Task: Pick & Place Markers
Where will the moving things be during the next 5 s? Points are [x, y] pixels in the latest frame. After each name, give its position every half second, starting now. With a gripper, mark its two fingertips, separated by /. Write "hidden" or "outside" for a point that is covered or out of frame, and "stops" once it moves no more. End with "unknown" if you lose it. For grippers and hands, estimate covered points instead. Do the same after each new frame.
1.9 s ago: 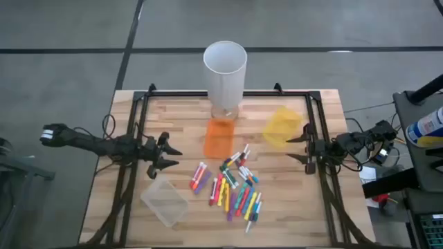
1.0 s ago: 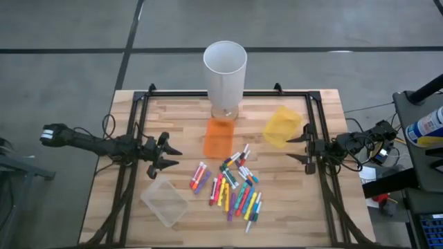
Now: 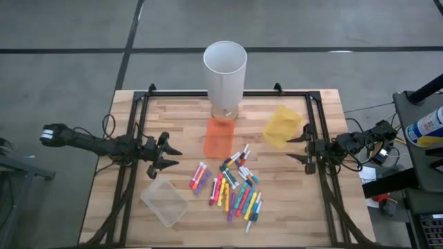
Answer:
white marker with teal cap: [251, 174] [251, 174] [251, 174] [251, 174] [251, 174] [251, 174] [251, 174] hidden hidden hidden [280, 132]
robot's right gripper: [286, 154]/[286, 143] [287, 151]/[286, 142] [287, 143]/[287, 135] [273, 158]/[274, 149] [258, 172]/[262, 164] [256, 182]/[260, 174] [257, 182]/[262, 173] [253, 181]/[257, 173] [255, 176]/[255, 175] [262, 164]/[263, 163] [280, 141]/[281, 140]

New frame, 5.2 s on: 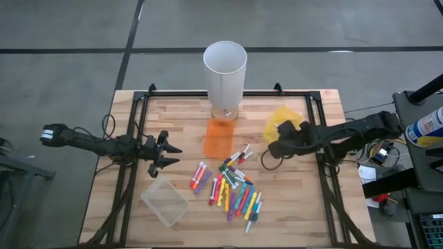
white marker with red cap: [245, 158] [245, 158] [245, 158] [245, 158] [245, 158] [245, 158] [245, 158] [245, 158] [246, 157] [253, 150] [267, 134]
robot's right gripper: [282, 134]/[283, 134] [285, 133]/[286, 132] [284, 134]/[286, 133] [281, 134]/[288, 131] [262, 139]/[267, 132] [249, 156]/[250, 148] [248, 159]/[248, 153] [245, 160]/[245, 156] [246, 160]/[246, 159] [251, 153]/[252, 152] [268, 135]/[268, 135]

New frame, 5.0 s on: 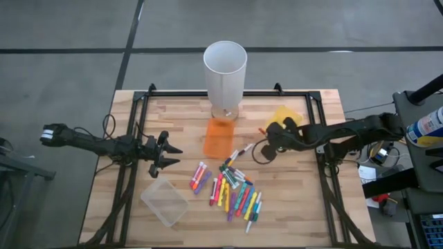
white marker with red cap: [267, 134] [279, 127] hidden hidden hidden hidden hidden [276, 132] [276, 132] hidden hidden
robot's right gripper: [268, 135]/[268, 135] [281, 128]/[282, 127] [287, 127]/[288, 127] [287, 129]/[289, 128] [285, 128]/[290, 125] [277, 125]/[283, 121] [259, 134]/[262, 129] [246, 149]/[247, 143] [244, 154]/[244, 148] [245, 150]/[245, 144] [247, 151]/[246, 146]

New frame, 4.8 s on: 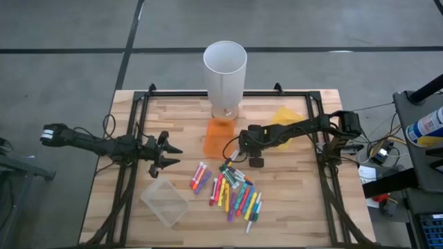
white marker with black cap: hidden hidden hidden [246, 151] [251, 148] [258, 143] [264, 139] hidden hidden hidden hidden
robot's right gripper: [249, 152]/[248, 147] [247, 152]/[247, 148] [247, 151]/[247, 151] [248, 153]/[248, 152] [251, 152]/[251, 151] [255, 152]/[256, 151] [267, 140]/[267, 139] [283, 130]/[284, 129] [292, 125]/[293, 125] [288, 124]/[289, 123] [287, 125]/[290, 123]

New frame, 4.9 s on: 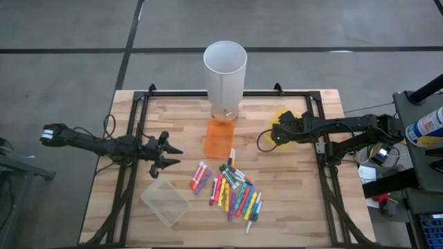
robot's right gripper: [287, 124]/[289, 123] [285, 124]/[291, 121] [285, 125]/[291, 120] [285, 124]/[292, 120] [285, 124]/[292, 119] [285, 124]/[292, 120] [278, 127]/[284, 123] [253, 138]/[257, 131] [243, 151]/[246, 144] [242, 167]/[246, 160] [247, 175]/[250, 168]

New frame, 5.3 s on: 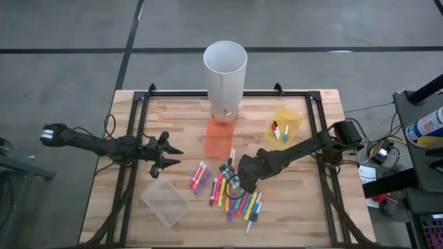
white marker with orange cap: [243, 175] [243, 175] [243, 175] [244, 174] [244, 174] hidden hidden [280, 134] hidden hidden hidden
robot's right gripper: [248, 175]/[251, 168] [245, 178]/[248, 171] [245, 178]/[249, 172] [245, 179]/[249, 173] [247, 177]/[249, 174] [250, 173]/[251, 172] [266, 156]/[266, 155] [280, 140]/[281, 139] [286, 131]/[287, 130] stops

